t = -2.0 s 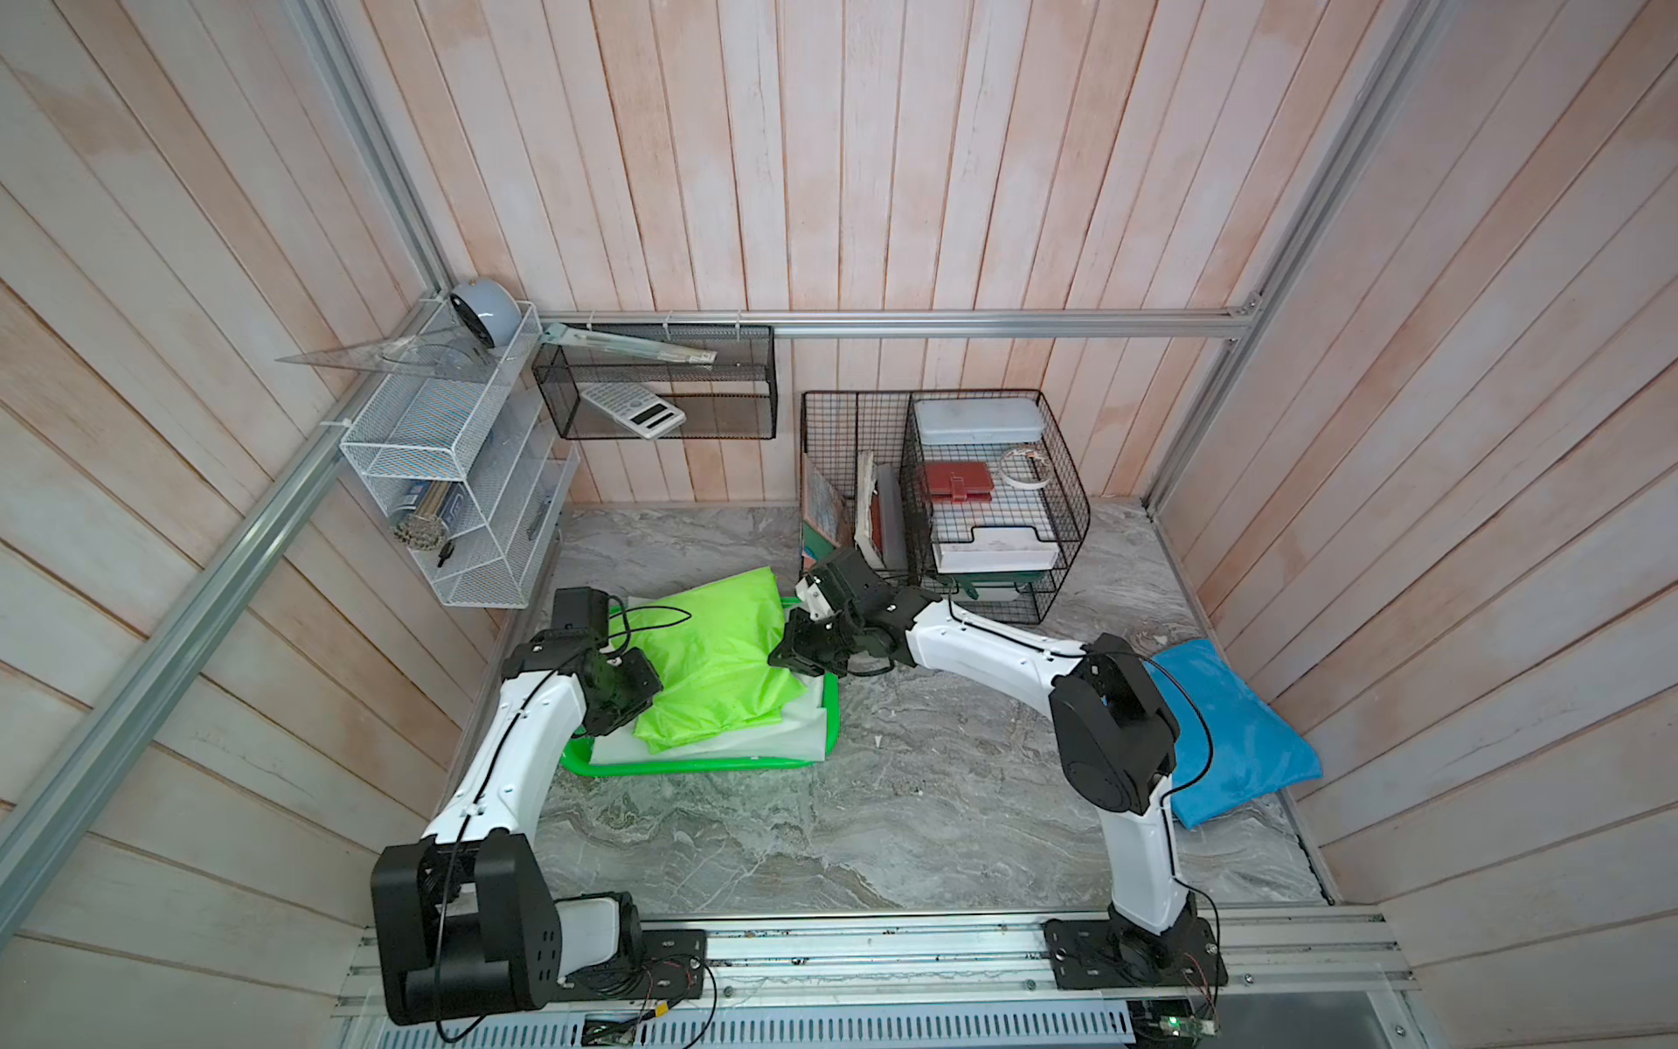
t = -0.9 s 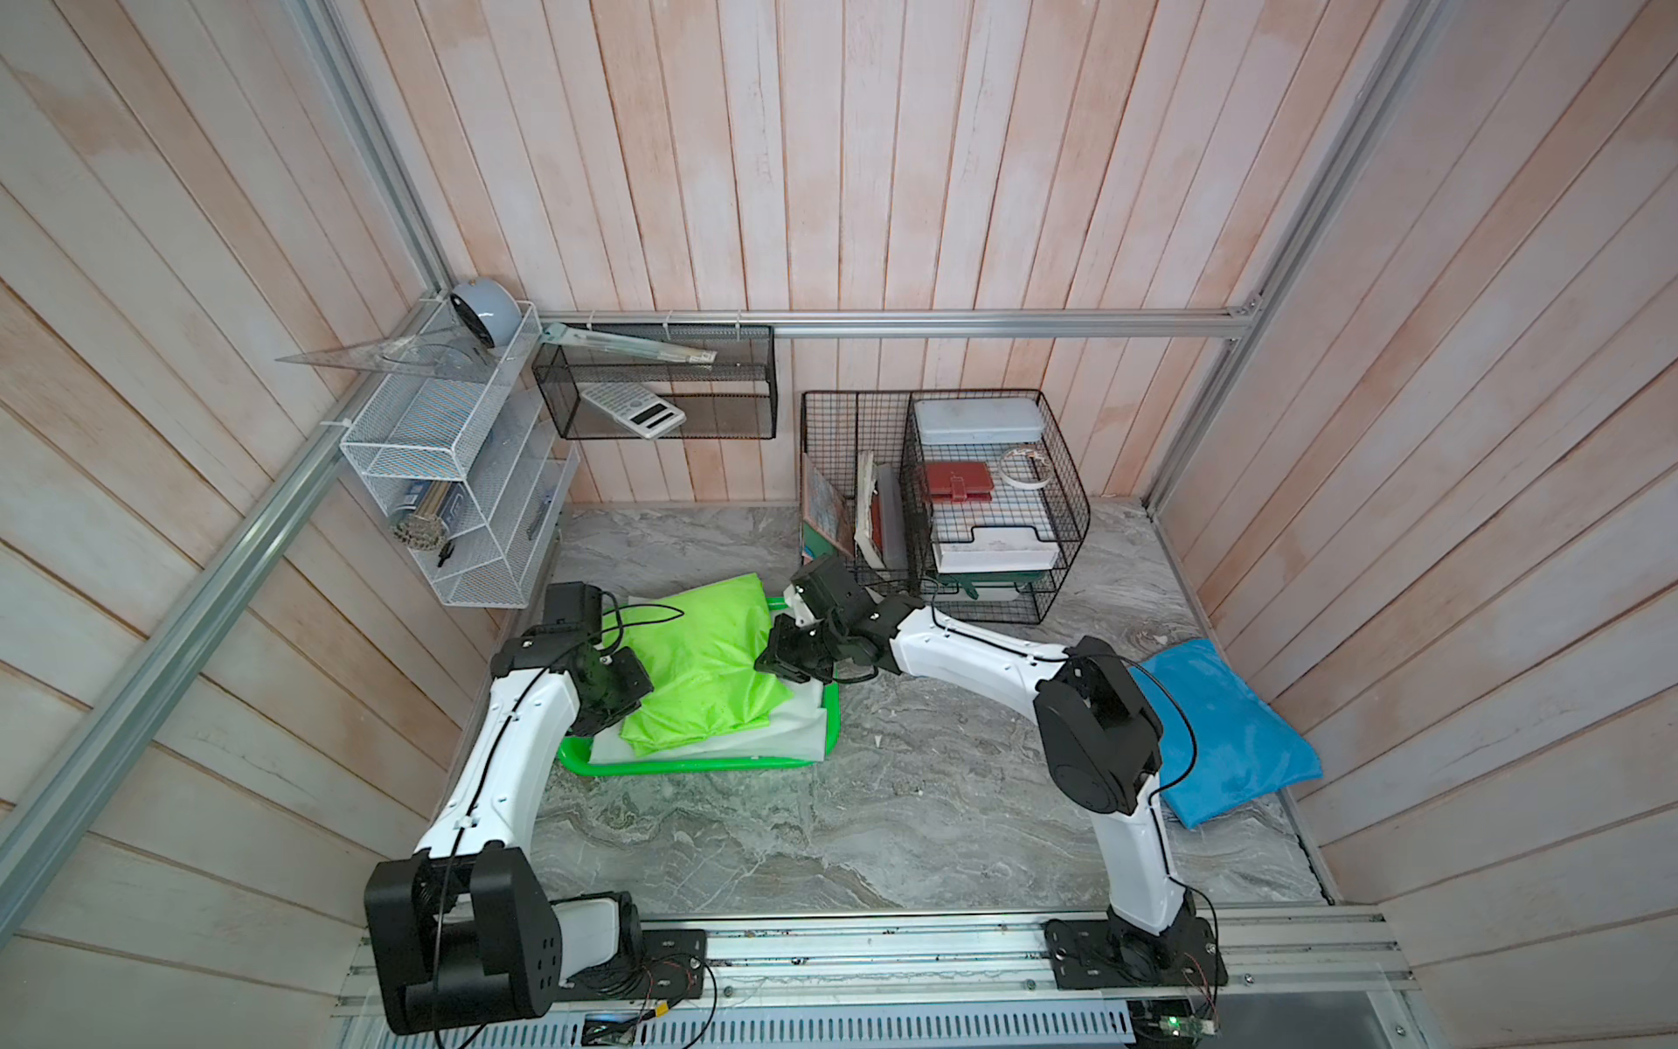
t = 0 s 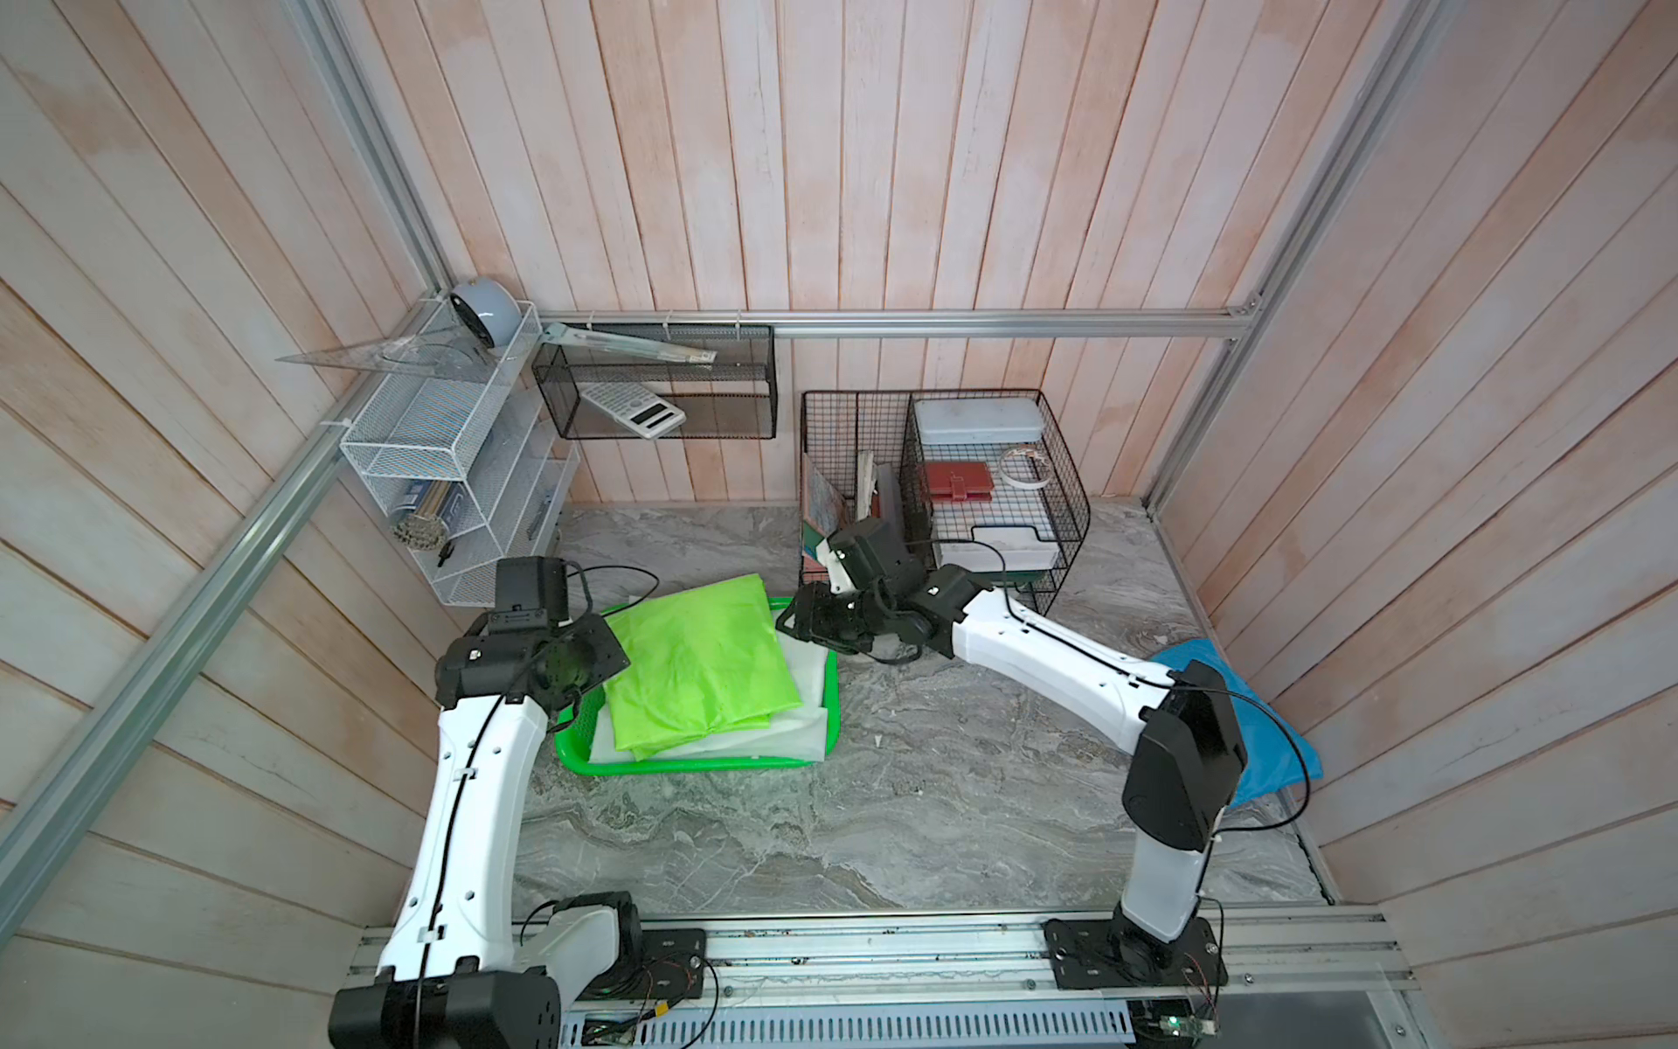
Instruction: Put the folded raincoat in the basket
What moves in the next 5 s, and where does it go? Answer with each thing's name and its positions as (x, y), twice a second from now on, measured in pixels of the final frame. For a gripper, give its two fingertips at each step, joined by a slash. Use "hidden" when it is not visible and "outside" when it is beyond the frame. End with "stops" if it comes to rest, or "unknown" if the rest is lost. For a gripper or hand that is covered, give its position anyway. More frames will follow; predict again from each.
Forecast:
blue folded raincoat: (1203, 732) (1203, 732) (1203, 732) (1198, 734) (1138, 737) (1065, 758) (1023, 766) (996, 758) (981, 753) (978, 756) (961, 762)
robot's left gripper: (582, 673)/(617, 651) (706, 703)/(733, 689) (710, 723)/(738, 712) (706, 725)/(735, 714) (706, 725)/(735, 714) (704, 725)/(733, 713) (702, 724)/(732, 712) (701, 720)/(732, 709) (706, 720)/(737, 710) (707, 721)/(736, 712) (724, 735)/(751, 722)
robot's right gripper: (776, 626)/(803, 634) (987, 646)/(1013, 661) (1091, 685)/(1133, 708) (1105, 697)/(1146, 718) (1048, 705)/(1080, 724) (968, 741)/(1001, 756) (937, 740)/(970, 757) (912, 733)/(944, 749) (892, 728)/(926, 742) (927, 677)/(963, 689) (936, 769)/(967, 773)

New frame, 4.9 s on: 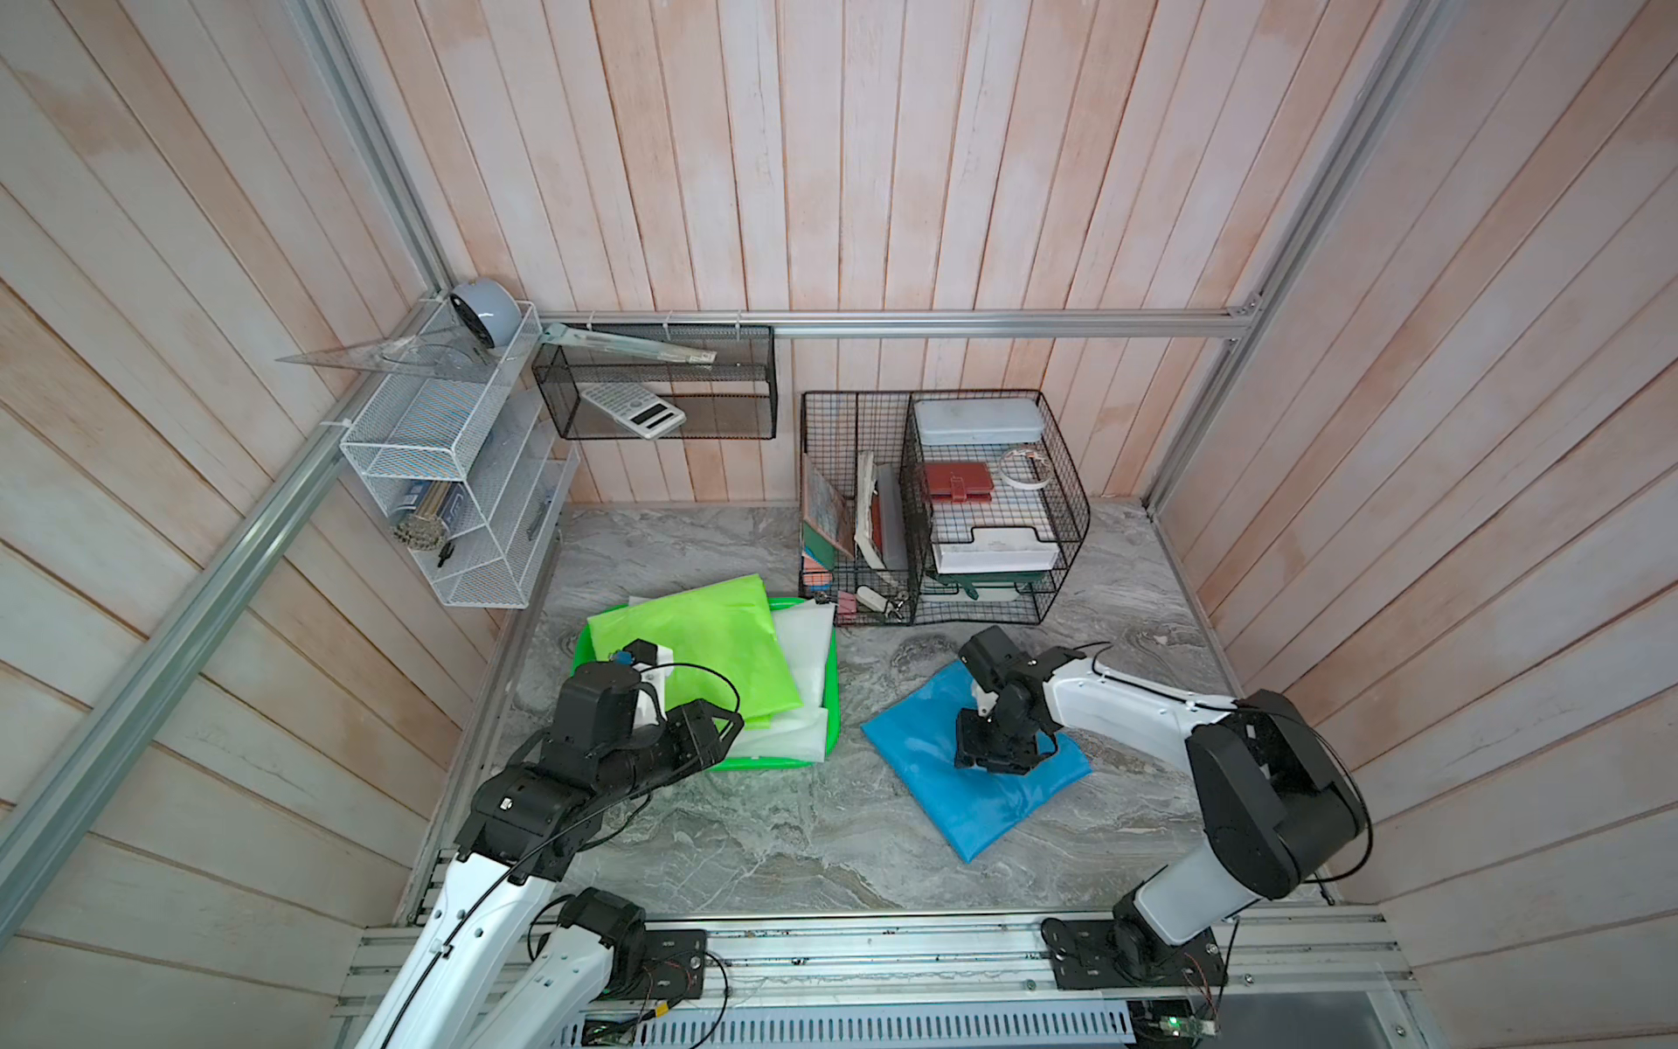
blue folded raincoat: (975, 761) (902, 768) (928, 768) (923, 772) (920, 774) (921, 776) (923, 776) (913, 772) (908, 773) (915, 750) (871, 648)
lime green folded raincoat: (695, 661) (689, 661) (689, 661) (685, 647) (679, 632) stops
green plastic basket: (703, 690) (697, 690) (697, 690) (694, 674) (689, 658) stops
white folded raincoat: (713, 687) (708, 687) (708, 687) (706, 670) (703, 652) stops
robot's left gripper: (714, 735)/(741, 721) (758, 746)/(787, 735) (779, 804)/(807, 796) (764, 782)/(792, 772) (708, 745)/(735, 731) (812, 791)/(840, 782) (832, 798)/(864, 787) (830, 796)/(857, 785) (840, 790)/(843, 789) (844, 764)/(847, 763) (794, 668)/(797, 667)
robot's right gripper: (955, 764)/(987, 769) (870, 766)/(901, 773) (948, 719)/(987, 727) (977, 790)/(1013, 798) (963, 800)/(998, 810) (983, 766)/(1026, 776) (994, 781)/(1039, 800) (969, 771)/(993, 784) (977, 788)/(980, 790) (986, 767)/(989, 769) (950, 663)/(953, 665)

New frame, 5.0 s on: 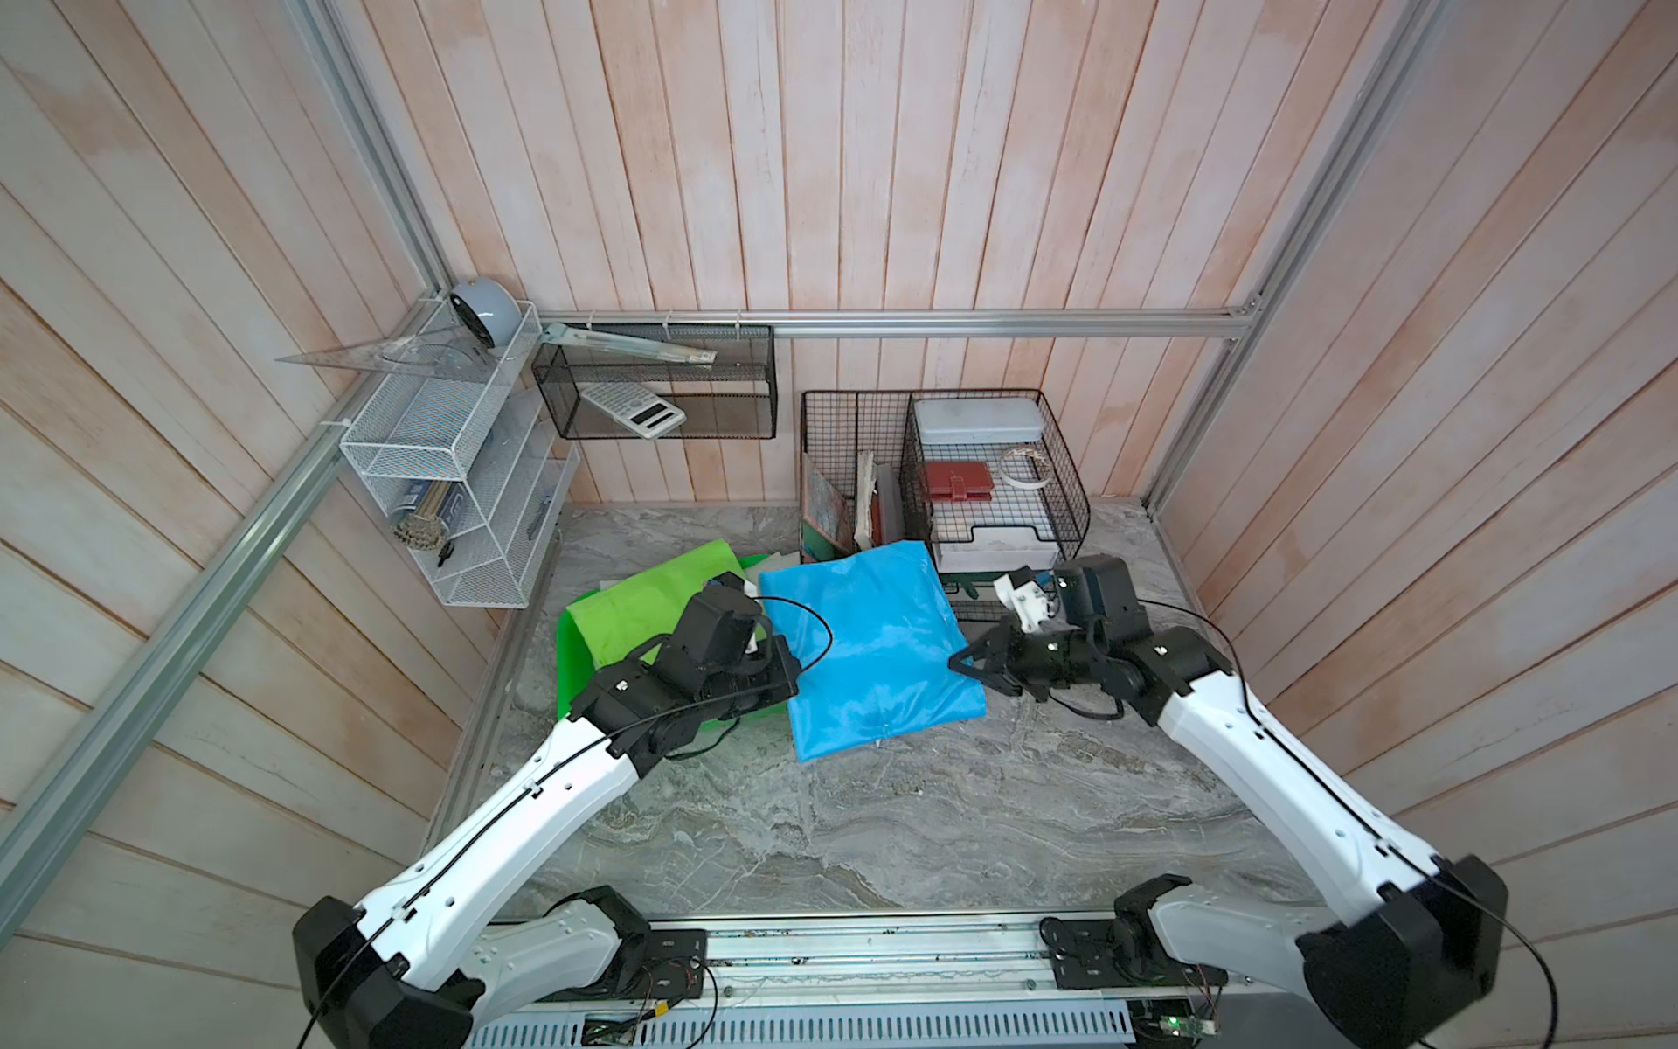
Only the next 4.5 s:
blue folded raincoat: (871, 648) (742, 608) (690, 613) (682, 619) (682, 618) (682, 614) (688, 597) (693, 582) (695, 575) (697, 569)
robot's left gripper: (794, 668)/(797, 667) (671, 635)/(674, 633) (621, 641)/(624, 639) (594, 661)/(628, 631) (547, 646)/(607, 602) (575, 696)/(643, 665) (607, 675)/(677, 661) (599, 637)/(665, 623) (586, 639)/(650, 619) (586, 639)/(650, 619)
robot's right gripper: (950, 663)/(953, 666) (814, 606)/(817, 607) (758, 615)/(761, 617) (748, 611)/(766, 622) (828, 591)/(862, 596) (1060, 670)/(1108, 677) (1128, 673)/(1176, 693) (1071, 635)/(1132, 647) stops

